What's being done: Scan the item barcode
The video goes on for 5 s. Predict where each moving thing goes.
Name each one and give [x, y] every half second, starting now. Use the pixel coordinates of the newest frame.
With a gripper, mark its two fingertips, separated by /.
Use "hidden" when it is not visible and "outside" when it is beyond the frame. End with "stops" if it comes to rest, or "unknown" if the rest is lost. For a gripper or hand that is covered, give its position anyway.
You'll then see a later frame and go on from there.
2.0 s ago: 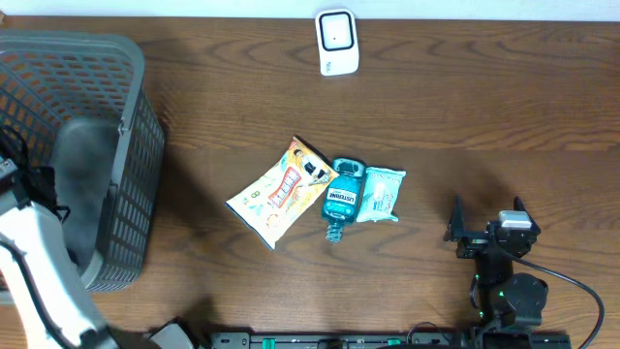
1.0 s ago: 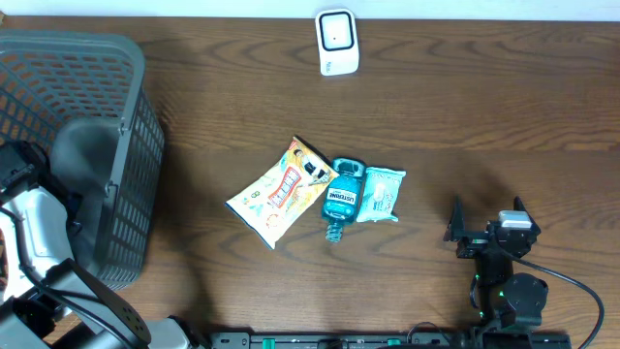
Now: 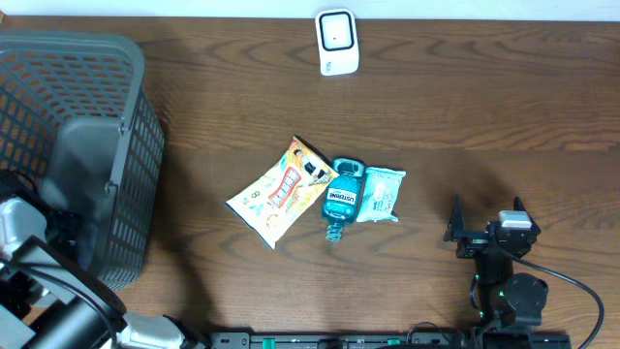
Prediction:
small orange packet: hidden hidden hidden hidden hidden [228, 109] [311, 134] [377, 159] [397, 175] [409, 184] [423, 192]
robot's left gripper: [44, 280]/[67, 237] [58, 259]/[59, 256] [63, 233]/[65, 228] outside/[1, 90] [131, 83]/[134, 83] [276, 98]/[278, 100] [357, 133]/[359, 133] [388, 158]/[392, 158] [409, 177]/[412, 177] [406, 178]/[420, 182] [401, 176]/[419, 182]

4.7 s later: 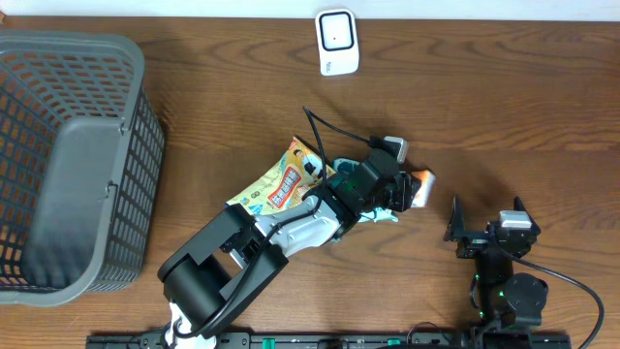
small orange packet: [418, 188] [425, 194] stops
robot's left gripper: [404, 178]/[422, 182] [380, 164]/[406, 175] [293, 72]/[345, 92] [153, 19]/[223, 30] [118, 29]/[192, 40] outside/[96, 70] outside/[18, 116] outside outside outside outside
robot's right gripper: [459, 197]/[513, 199] [459, 197]/[513, 199] [458, 197]/[513, 199] [458, 197]/[513, 199] [459, 197]/[513, 199] [456, 196]/[507, 199] [413, 217]/[438, 207] [403, 228]/[424, 215] [422, 215]/[450, 234] [428, 188]/[453, 204] [434, 189]/[436, 190]

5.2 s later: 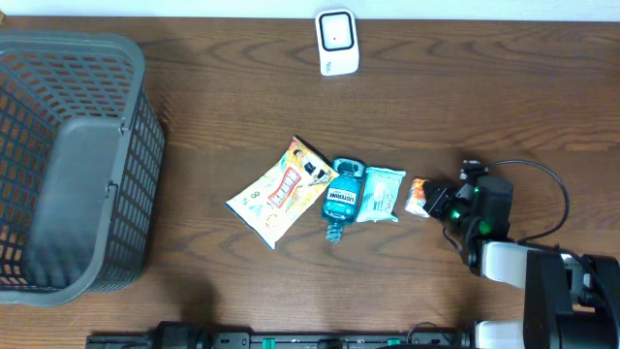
small orange packet: [421, 199] [398, 206] [393, 210] [369, 211] [364, 207] [366, 203] [369, 186] [376, 173] [380, 138] [378, 94] [391, 92]
robot's left gripper: outside outside outside outside outside outside [92, 236]/[169, 239] [172, 196]/[230, 212] [178, 204]/[230, 212] [183, 218]/[233, 224] [187, 233]/[235, 238]
robot's right gripper: [426, 188]/[426, 189] [397, 190]/[397, 190] [387, 196]/[387, 196] [364, 196]/[364, 196] [358, 193]/[357, 193] [361, 189]/[361, 189] [362, 171]/[362, 171] [372, 154]/[372, 154] [373, 118]/[373, 118] [374, 77]/[374, 77] [393, 88]/[393, 88]

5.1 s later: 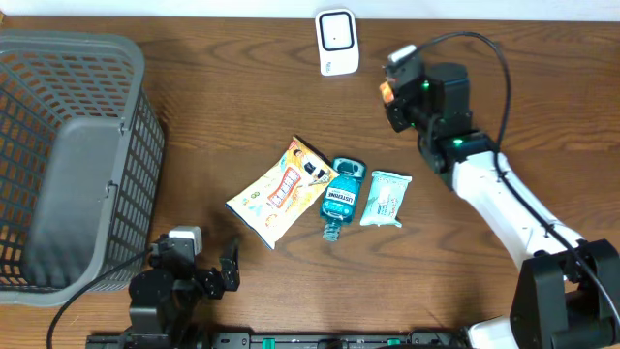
small orange packet: [393, 92] hidden hidden hidden hidden hidden hidden [604, 181] hidden [604, 181] [604, 181]
robot's left gripper: [188, 238]/[236, 243] [190, 252]/[237, 255] stops
robot's right gripper: [392, 79]/[393, 79] [371, 55]/[371, 55] [339, 13]/[339, 13] [344, 27]/[344, 27] [510, 3]/[510, 3] outside outside [586, 78]/outside [444, 80]/[483, 104] [377, 150]/[424, 157] [381, 200]/[427, 203]

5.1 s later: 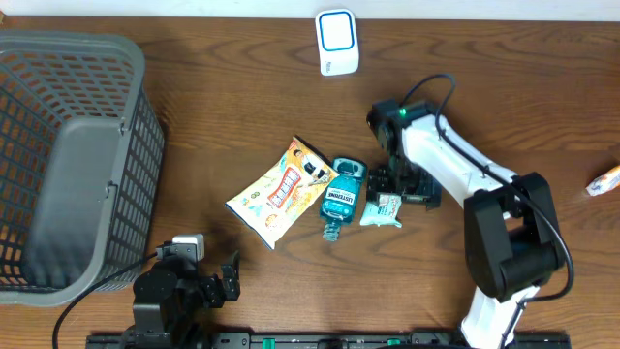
pale teal wipes pack: [386, 199] [393, 209] [397, 221] [387, 218] [384, 198] [412, 198] [420, 198] [415, 198] [410, 197] [411, 199] [414, 204]
robot's right gripper: [381, 203]/[425, 208] [386, 198]/[386, 198] [402, 215]/[405, 216] [386, 229]/[386, 229] [400, 201]/[400, 201] [431, 195]/[431, 195] [392, 198]/[434, 197] [378, 195]/[422, 188] [406, 188]/[406, 188] [414, 199]/[414, 199] [415, 189]/[415, 189]

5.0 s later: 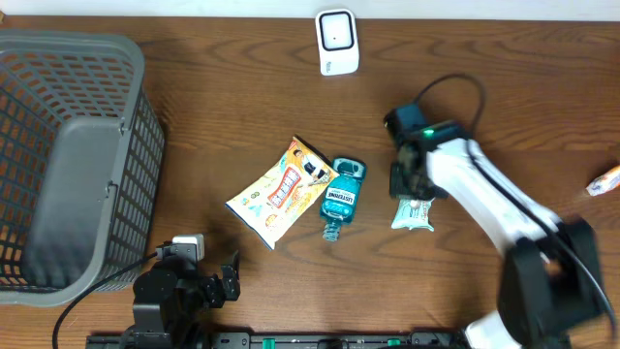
pale teal wipes pack: [414, 204] [414, 204] [415, 206] [417, 212] [417, 212] [417, 212] [417, 212] [418, 212] [387, 204] [355, 189] [355, 179]
large yellow printed bag: [283, 191] [283, 191] [283, 191] [283, 191] [283, 191] [283, 191] [283, 191] [283, 191] [279, 191] [271, 193] [265, 196]
robot's right gripper: [415, 189]/[415, 189] [420, 193]/[420, 193] [419, 213]/[419, 213] [405, 206]/[429, 212] [389, 187]/[427, 200] [405, 207]/[436, 217] [405, 198]/[432, 208] [411, 211]/[426, 215] [409, 209]/[410, 209] [355, 195]/[356, 196] [345, 173]/[345, 173]

